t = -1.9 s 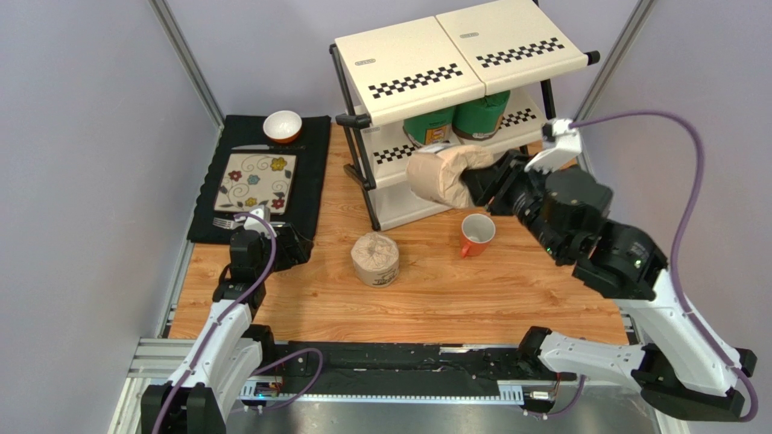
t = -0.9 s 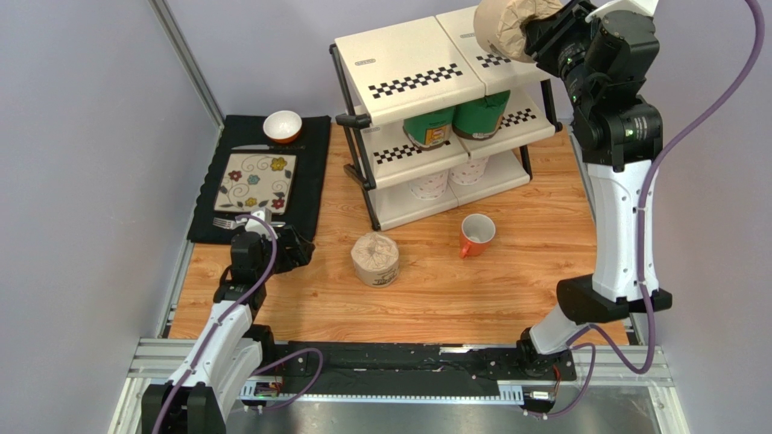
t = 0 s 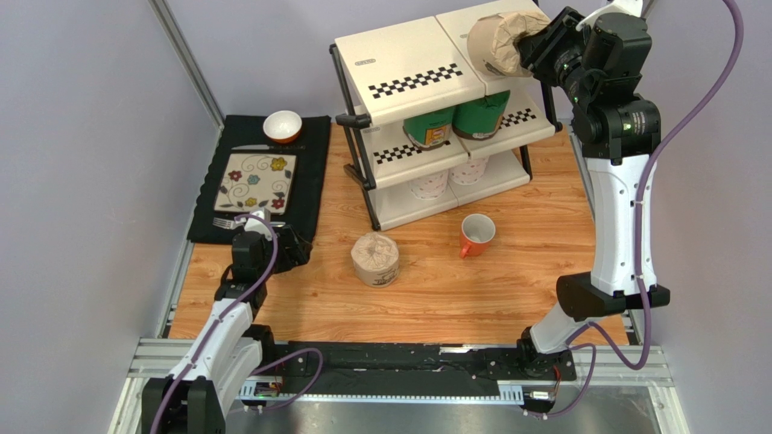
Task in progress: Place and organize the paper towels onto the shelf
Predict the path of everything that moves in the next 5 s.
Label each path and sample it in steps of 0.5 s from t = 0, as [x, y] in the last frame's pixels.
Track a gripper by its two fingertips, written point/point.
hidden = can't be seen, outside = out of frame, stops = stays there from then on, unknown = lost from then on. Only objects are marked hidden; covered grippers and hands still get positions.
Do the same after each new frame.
brown-wrapped paper towel roll: [507, 43] [504, 42] [501, 36] [498, 30] [499, 22] stops
robot's right gripper: [526, 42]/[539, 49] [521, 39]/[538, 47] [511, 30]/[541, 44] [508, 15]/[535, 30] outside/[534, 12] [461, 97]/[492, 93] [386, 251]/[421, 241] [374, 246]/[409, 241] [378, 245]/[410, 244] [378, 249]/[402, 248] [374, 251]/[400, 250]

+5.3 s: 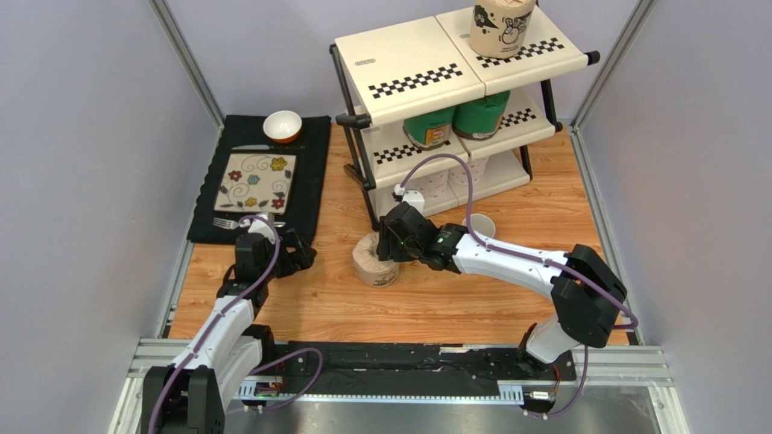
brown-wrapped paper towel roll: [376, 259] [407, 217] [457, 147] [460, 67] [456, 35] [458, 38] [458, 47] [454, 43] [444, 38] [435, 36] [435, 36]
robot's right gripper: [378, 252]/[397, 251] [394, 238]/[404, 237] [481, 142]/[491, 140] [466, 55]/[480, 56] [478, 29]/[490, 32] [476, 36]/[488, 40] [477, 44]/[495, 49] [476, 31]/[505, 41] [467, 11]/[496, 21] outside/[590, 10] [556, 0]/[585, 16]

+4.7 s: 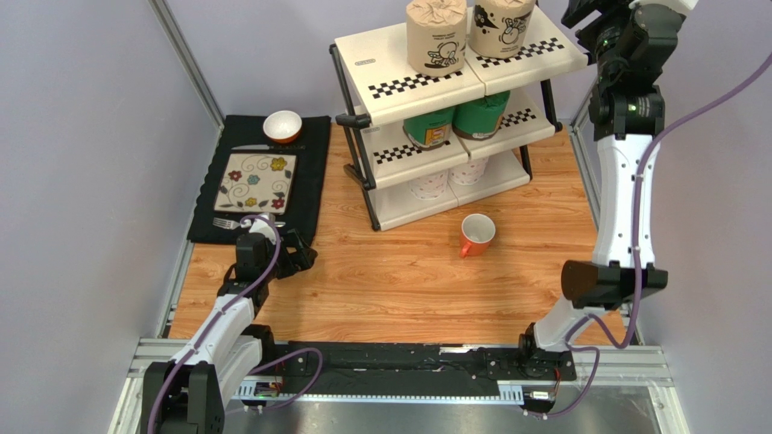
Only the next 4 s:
brown-wrapped paper towel roll: [501, 20] [501, 20] [501, 20] [501, 20] [490, 23] stops
robot's right gripper: outside/[603, 16] [541, 15]/[571, 24] [542, 11]/[571, 13] [532, 15]/[558, 19] [516, 18]/[541, 18] [517, 27]/[544, 27] [585, 10]/[632, 17] [537, 171]/[568, 178] [520, 203]/[545, 216]

